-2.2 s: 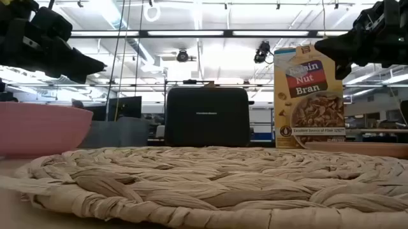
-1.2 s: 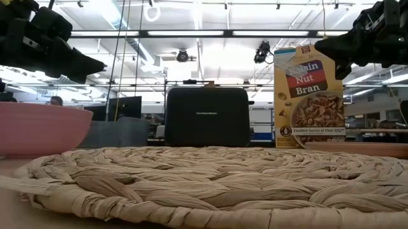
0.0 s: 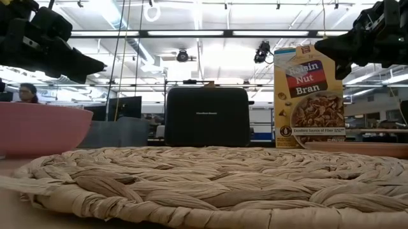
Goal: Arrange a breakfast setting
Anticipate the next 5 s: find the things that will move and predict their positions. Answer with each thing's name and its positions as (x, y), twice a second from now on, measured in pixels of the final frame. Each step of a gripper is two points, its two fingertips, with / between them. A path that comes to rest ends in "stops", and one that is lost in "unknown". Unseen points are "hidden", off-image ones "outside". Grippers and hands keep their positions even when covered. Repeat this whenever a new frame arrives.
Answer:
round woven placemat: (231, 182) (231, 182) (231, 182) (231, 182) (231, 182) (228, 178) (224, 172) (220, 167) (217, 161) stops
robot's left gripper: (105, 68)/(103, 66) (105, 67)/(103, 66) (105, 68)/(103, 66) (105, 68)/(103, 66) (105, 68)/(103, 66) (105, 68)/(103, 66) (106, 65)/(104, 63) (106, 4)/outside outside (62, 79)/(65, 71) (65, 99)/(70, 91)
robot's right gripper: (312, 46)/(311, 47) (316, 21)/(315, 23) outside/(298, 0) (228, 37)/(228, 38) (231, 91)/(231, 92) (252, 159)/(251, 159) (225, 155)/(225, 155) (228, 72)/(228, 72) (251, 13)/(251, 18) (268, 20)/(266, 28) (289, 24)/(284, 32)

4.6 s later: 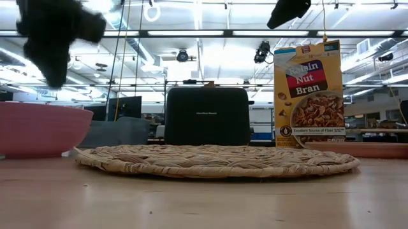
pink bowl: (31, 128) (33, 128) (34, 128) (62, 63) (167, 52) (206, 89) (217, 117) (216, 119) stops
robot's left gripper: (56, 98)/(60, 92) (66, 94)/(71, 84) (39, 128)/(39, 129) (36, 61)/(36, 61) (169, 40)/(169, 40) (201, 113)/(201, 113) (199, 119)/(197, 119) (171, 102)/(164, 102) (162, 20)/(161, 13) outside outside
robot's right gripper: (272, 19)/(269, 28) (292, 24)/(286, 33) (299, 30)/(292, 37) (312, 2)/(307, 10) outside/(303, 1) (336, 27)/(332, 35) (334, 49)/(337, 54) (330, 60)/(330, 65) (333, 101)/(329, 104) (356, 140)/(357, 140) (355, 158)/(355, 157)

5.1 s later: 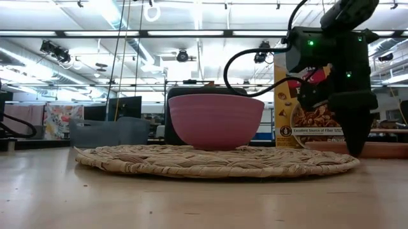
round woven placemat: (217, 161) (217, 161) (217, 161) (217, 161) (217, 161) (217, 161) (217, 161) (224, 160) (229, 159) stops
pink bowl: (216, 121) (216, 121) (216, 121) (216, 121) (216, 121) (216, 121) (216, 121) (223, 120) (230, 115) (224, 117) (227, 119)
orange plate: (368, 150) (340, 101) (312, 51) (284, 2) (224, 5) (164, 8) (114, 50) (137, 89) (164, 85) (169, 97) (165, 105)
robot's left gripper: outside outside outside outside outside outside (83, 27)/(75, 26) (120, 87)/(114, 90) (139, 83)/(133, 86) (144, 96)/(139, 99) (141, 98)/(120, 106)
robot's right gripper: (355, 158)/(355, 157) (326, 97)/(326, 97) outside outside outside outside outside outside outside outside outside

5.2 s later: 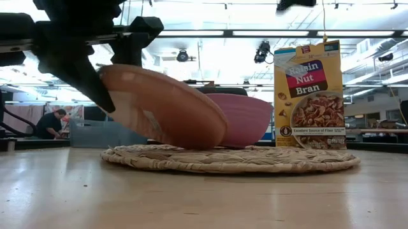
pink bowl: (229, 120) (235, 118) (237, 117) (237, 117) (242, 115) (247, 113) (237, 125) (236, 123) (238, 124) stops
orange plate: (163, 107) (161, 114) (162, 116) (163, 118) (166, 129) (170, 141) stops
robot's left gripper: (141, 99)/(110, 110) (140, 99)/(105, 111) (139, 99)/(106, 111) (144, 100)/(112, 111) (145, 100)/(113, 112) (153, 97)/(122, 107) (146, 68)/(116, 71) (150, 27)/(145, 19) (152, 17)/(152, 7) (173, 20)/(178, 4) outside
robot's right gripper: (271, 7)/(276, 22) (248, 108)/(260, 113) (248, 99)/(258, 104) (253, 121)/(263, 125) (255, 130)/(257, 131) (266, 119)/(266, 119) (256, 126)/(257, 127) (255, 124)/(260, 126) (270, 103)/(278, 107) outside/(344, 14) outside

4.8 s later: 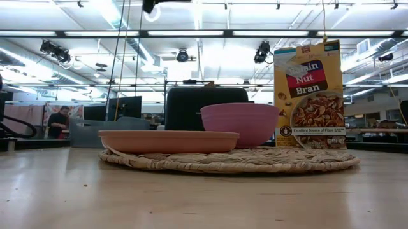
yellow cereal box: (309, 97) (309, 97) (309, 97) (309, 97) (310, 90) (313, 73) (306, 57) (296, 40) (287, 24) (268, 5) hidden
robot's left gripper: outside (182, 3)/outside (172, 21)/(176, 13) (173, 20)/(176, 12) (181, 27)/(185, 17) (207, 38)/(209, 23) (226, 45)/(231, 27) (252, 37)/(260, 21) (264, 32)/(273, 18) (254, 16)/(256, 11) outside
robot's right gripper: outside outside/(333, 13) (291, 24)/(296, 26) (290, 59)/(293, 62) (301, 61)/(301, 61) (307, 35)/(307, 35) (309, 14)/(309, 14) outside outside outside outside

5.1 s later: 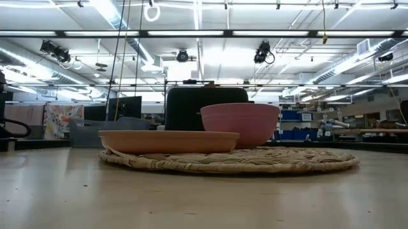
yellow cereal box: hidden hidden hidden hidden hidden hidden (330, 3) (326, 11) (322, 19) (317, 36) (314, 46)
robot's right gripper: outside outside outside outside outside outside outside outside outside/(355, 1) outside/(341, 15) (334, 9)/(323, 26)

